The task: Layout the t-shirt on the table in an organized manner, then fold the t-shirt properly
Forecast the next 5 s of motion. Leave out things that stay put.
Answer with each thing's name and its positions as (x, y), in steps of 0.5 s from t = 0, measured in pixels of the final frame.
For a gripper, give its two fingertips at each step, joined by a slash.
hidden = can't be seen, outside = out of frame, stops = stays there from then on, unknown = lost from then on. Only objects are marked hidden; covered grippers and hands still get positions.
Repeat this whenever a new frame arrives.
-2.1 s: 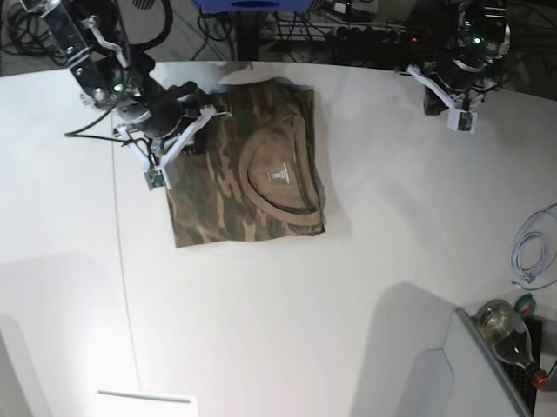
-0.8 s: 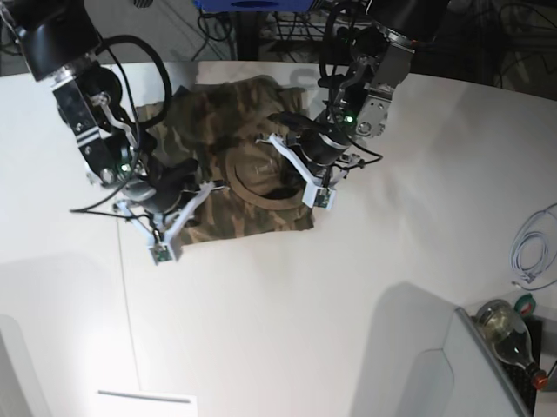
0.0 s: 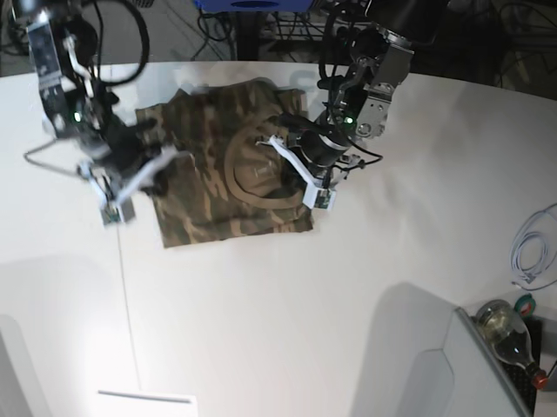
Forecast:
robot's left gripper: (290, 180)/(290, 180) (290, 180)/(289, 180) (280, 203)/(280, 203) (329, 224)/(297, 221) (317, 216)/(294, 215) (300, 231)/(298, 231) (303, 230)/(301, 230) (320, 236)/(286, 234) (349, 183)/(293, 181) (342, 171)/(295, 180) (312, 182)/(276, 189)
robot's right gripper: (164, 208)/(164, 208) (153, 145)/(152, 145) (156, 166)/(156, 166) (158, 163)/(157, 163) (158, 163)/(157, 163) (158, 164)/(157, 164) (159, 165)/(158, 165) (159, 163)/(158, 163) (164, 155)/(163, 155) (131, 170)/(130, 170) (125, 170)/(125, 170)

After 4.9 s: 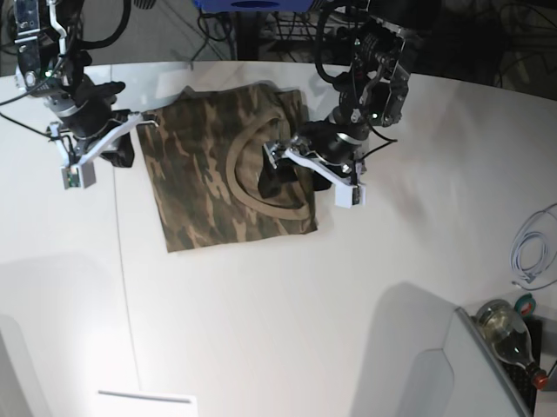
camouflage t-shirt: (227, 166) (231, 156) (259, 163) (233, 167) (223, 165) (223, 159) (229, 156) stops
robot's left gripper: (317, 180)/(270, 187) (293, 184)/(289, 184) (286, 227)/(284, 223) (219, 234)/(220, 230) (185, 228)/(185, 224) (186, 217)/(187, 212) (203, 219)/(203, 214) (201, 216)/(201, 212) (174, 262)/(181, 217) (274, 228)/(274, 228) (336, 49)/(336, 49)
robot's right gripper: (125, 170)/(125, 170) (75, 163)/(74, 163) (71, 162)/(70, 162) (72, 150)/(71, 150) (72, 151)/(71, 151) (71, 154)/(71, 154) (71, 154)/(71, 154) (71, 154)/(71, 154) (72, 154)/(72, 153) (61, 143)/(61, 143) (77, 25)/(77, 25)

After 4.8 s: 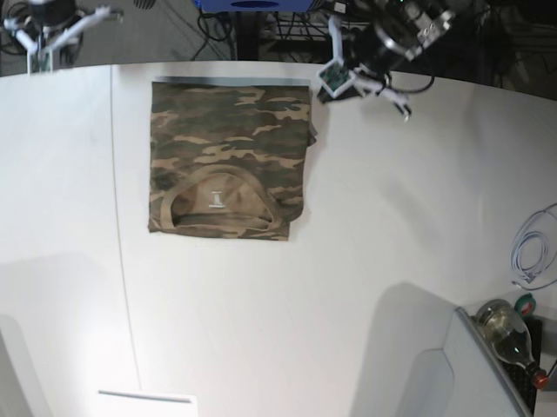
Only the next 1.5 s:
robot's left gripper: (326, 107)/(325, 107) outside outside (343, 22)/(343, 22)
robot's right gripper: (68, 75)/(68, 75) outside outside outside

